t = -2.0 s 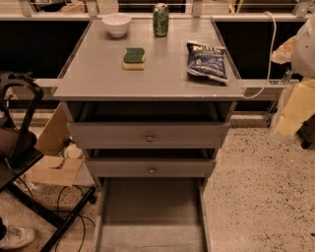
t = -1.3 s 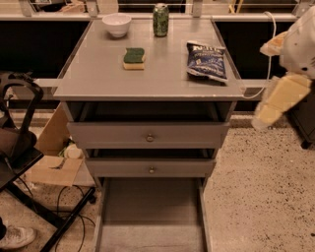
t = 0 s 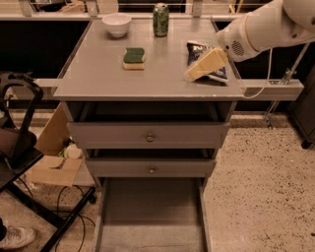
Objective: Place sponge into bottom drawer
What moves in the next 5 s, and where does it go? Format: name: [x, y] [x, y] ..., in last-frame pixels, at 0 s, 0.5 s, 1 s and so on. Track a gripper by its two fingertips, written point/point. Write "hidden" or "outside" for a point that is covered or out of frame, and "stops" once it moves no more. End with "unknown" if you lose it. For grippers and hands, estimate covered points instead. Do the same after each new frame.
green and yellow sponge: [134, 59] [134, 59] [134, 59] [134, 59] [134, 59] [134, 59] [134, 59] [135, 58] [135, 58] [136, 57] [153, 57]
robot gripper: [186, 78]/[209, 33] [169, 65]/[192, 24] [144, 54]/[167, 17] [125, 50]/[148, 15] [123, 52]/[146, 18] [123, 55]/[144, 22] [118, 61]/[138, 28] [119, 67]/[136, 37] [122, 66]/[134, 43] [124, 66]/[132, 49] [142, 67]/[149, 51]

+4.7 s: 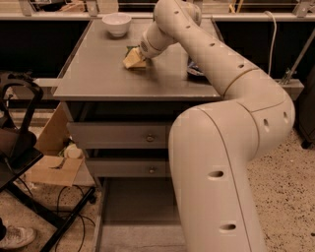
green and yellow sponge: [136, 57] [162, 58] [188, 58] [212, 72] [235, 113] [228, 131] [222, 158] [217, 178] [209, 180] [200, 185] [194, 198]
robot gripper: [125, 65]/[131, 51] [151, 68]/[157, 51] [177, 71]/[183, 52] [201, 86]/[206, 65] [224, 127]/[228, 106] [219, 145]/[222, 124] [215, 172]/[217, 151] [210, 193]/[213, 173] [204, 194]/[206, 175] [196, 198]/[197, 179] [191, 211]/[191, 194]

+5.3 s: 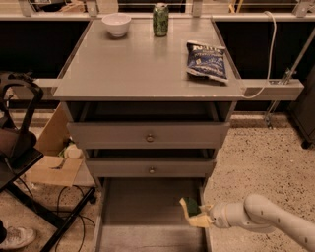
green and yellow sponge: [190, 209] [182, 215] [173, 222] [166, 227] [163, 228] [162, 231] [161, 229] [163, 232] [164, 235] stops
robot gripper: [188, 221]/[188, 205] [180, 228]/[180, 211] [171, 234]/[172, 218] [164, 239]/[165, 223] [160, 240]/[162, 224] [160, 242]/[161, 226] [158, 243]/[160, 223] [162, 239]/[171, 210] [166, 235]/[181, 197] [182, 232]/[193, 191] [197, 230]/[205, 185]

